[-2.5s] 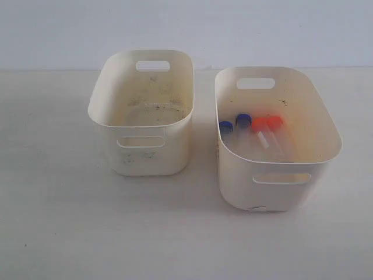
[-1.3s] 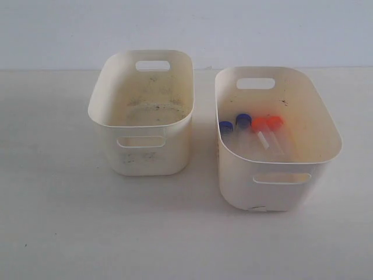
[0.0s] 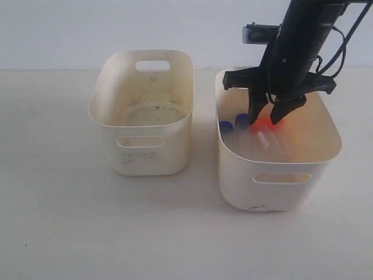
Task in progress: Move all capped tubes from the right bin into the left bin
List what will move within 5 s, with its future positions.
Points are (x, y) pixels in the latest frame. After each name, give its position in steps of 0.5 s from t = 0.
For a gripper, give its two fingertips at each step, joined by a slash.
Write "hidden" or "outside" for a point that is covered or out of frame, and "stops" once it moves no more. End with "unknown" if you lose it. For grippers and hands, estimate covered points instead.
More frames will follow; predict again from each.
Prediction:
clear tube with orange cap: (266, 140) (266, 140) (266, 140) (266, 140) (266, 140) (265, 143) (263, 146) (275, 124) (280, 100) (256, 61) (217, 80)
robot's right gripper: (248, 120)/(272, 121) (242, 128)/(273, 129) (237, 129)/(274, 129) (245, 149)/(280, 147) (254, 152)/(287, 148) (253, 159)/(285, 154) (246, 167)/(278, 162) (255, 165)/(273, 163) (269, 112)/(289, 108) (253, 67)/(274, 66) (137, 72)/(157, 74)

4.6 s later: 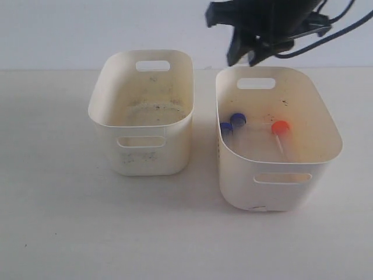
clear tube with orange cap: (251, 54) (209, 87) (167, 120) (145, 133) (136, 133) (130, 134) stops
robot's right gripper: (225, 61)/(246, 62) (135, 81)/(155, 82) (129, 74)/(158, 75) (253, 54)/(253, 54) (267, 112)/(267, 112) (260, 128)/(261, 128) (243, 130)/(264, 130) (235, 134)/(273, 134) (229, 118)/(266, 121) (232, 123)/(264, 126) (234, 115)/(265, 119)

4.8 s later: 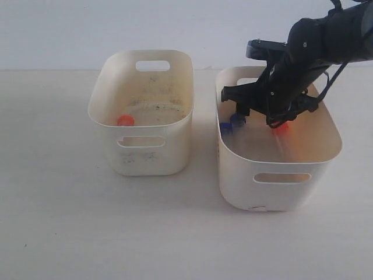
clear tube with blue cap: (241, 136) (241, 136) (244, 137) (250, 136) (259, 117) (278, 94) (279, 59) (179, 62) (160, 117) (159, 127) (164, 132)
robot's right gripper: (236, 118)/(266, 121) (233, 121)/(263, 124) (234, 134)/(263, 137) (243, 139)/(259, 139) (246, 113)/(263, 113) (264, 88)/(284, 88) (266, 52)/(288, 54) (156, 53)/(176, 56) (133, 71)/(170, 75) (189, 46)/(190, 46) (267, 87)/(267, 87)

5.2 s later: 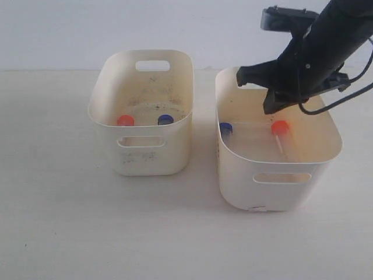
clear tube with blue cap: (165, 133) (175, 134) stops
robot's right gripper: (265, 108)/(265, 108) (258, 130)/(259, 130) (253, 130)/(261, 130) (247, 130)/(263, 132) (245, 131)/(262, 134) (236, 130)/(271, 136) (236, 130)/(271, 136) (230, 130)/(275, 137) (224, 130)/(268, 138) stops

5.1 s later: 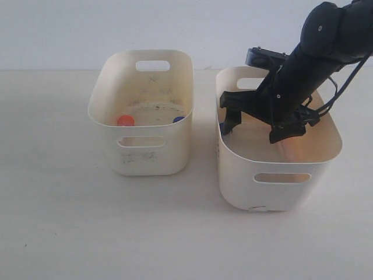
robot's right gripper: (224, 130)/(268, 138) (220, 144)/(263, 153) (216, 151)/(256, 160) (223, 155)/(245, 161) (243, 150)/(265, 152) (230, 128)/(251, 134) (222, 128)/(255, 137) (222, 129)/(256, 138) (222, 135)/(256, 144) (230, 148)/(253, 153) (248, 142)/(250, 143)

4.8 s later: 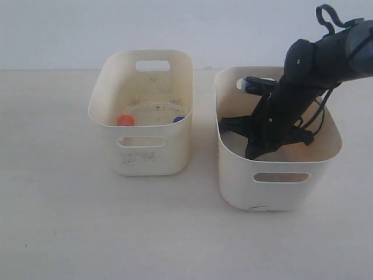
clear tube with blue cap: (231, 142) (228, 141) (228, 141) (228, 141) (228, 141) (227, 141) (226, 141) (229, 141) (249, 145) (248, 144) (233, 142)
robot's right gripper: (249, 156)/(249, 156) (247, 136)/(250, 137) (248, 137)/(251, 138) (238, 134)/(260, 138) (232, 133)/(267, 139) (230, 136)/(265, 143) (219, 137)/(253, 148) (223, 148)/(255, 157) (251, 126)/(260, 127) (239, 136)/(270, 141) (242, 145)/(271, 149)

